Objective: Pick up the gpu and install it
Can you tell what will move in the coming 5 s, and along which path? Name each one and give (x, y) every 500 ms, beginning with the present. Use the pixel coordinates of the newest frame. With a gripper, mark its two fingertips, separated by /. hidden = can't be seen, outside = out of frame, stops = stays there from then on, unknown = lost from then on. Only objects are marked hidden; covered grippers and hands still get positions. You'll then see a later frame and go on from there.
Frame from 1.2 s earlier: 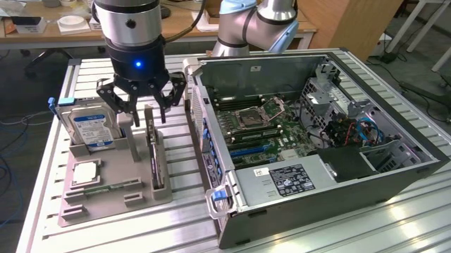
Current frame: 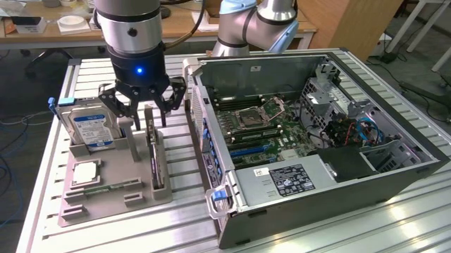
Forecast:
gripper: (163, 126)/(140, 129) (163, 127)/(140, 131) (163, 128)/(141, 132) (163, 130)/(141, 133) (163, 131)/(141, 134) (163, 132)/(142, 136) (164, 134)/(142, 137) (164, 135)/(142, 139) (164, 137)/(143, 140) stops

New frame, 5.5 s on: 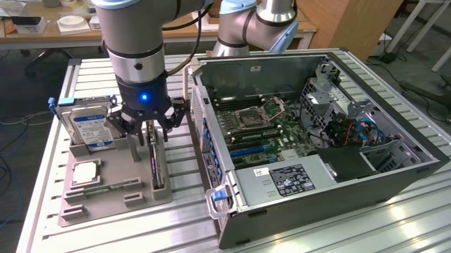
gripper: (165, 141)/(143, 144) (165, 142)/(144, 146) (165, 144)/(144, 147) (165, 146)/(144, 150) (165, 148)/(144, 152) (165, 149)/(144, 153) (165, 151)/(144, 154) (165, 152)/(144, 155) stops

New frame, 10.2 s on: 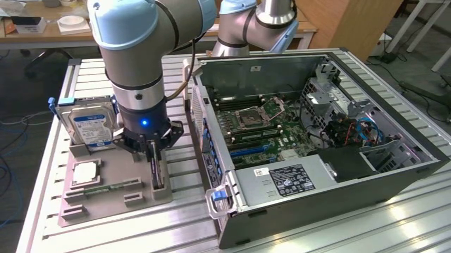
graphics card: (155, 157) (155, 157) (155, 157) (155, 157) (155, 155) (154, 153) (154, 151) (154, 149) (153, 147) (153, 145) (152, 143)
gripper: (158, 159)/(151, 160) (158, 159)/(151, 160) (158, 159)/(151, 160) (158, 159)/(151, 160) (158, 157)/(150, 158) (157, 154)/(150, 156) (157, 151)/(149, 153) (157, 150)/(149, 151) (156, 148)/(148, 150) stops

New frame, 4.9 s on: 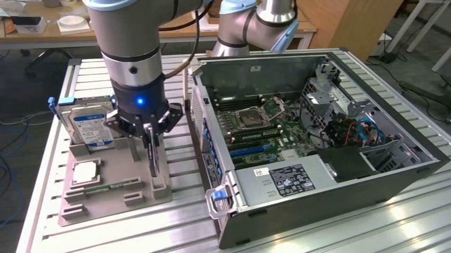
graphics card: (152, 143) (152, 142) (151, 141) (151, 139) (151, 138) (151, 137) (151, 136) (150, 134) (150, 133) stops
gripper: (156, 145)/(148, 147) (156, 144)/(147, 145) (155, 143)/(147, 144) (155, 141)/(147, 143) (155, 140)/(147, 141) (155, 139)/(146, 140) (155, 138)/(146, 139) (154, 137)/(146, 138) (154, 135)/(146, 136) stops

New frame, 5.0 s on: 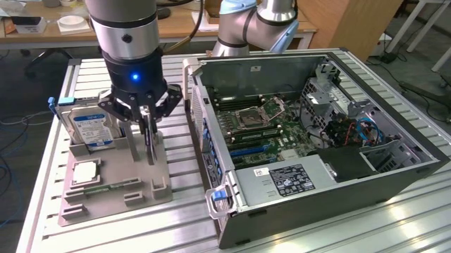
graphics card: (149, 130) (149, 128) (149, 126) (148, 125) (148, 123) (147, 121) (147, 118) (146, 116) (146, 113) (145, 112) (145, 110)
gripper: (154, 132)/(145, 133) (153, 130)/(145, 132) (153, 129)/(144, 130) (153, 127)/(144, 128) (152, 125)/(143, 126) (152, 123)/(143, 124) (151, 120)/(142, 121) (151, 117)/(142, 118) (151, 115)/(141, 116) (150, 112)/(141, 113) (150, 110)/(140, 111)

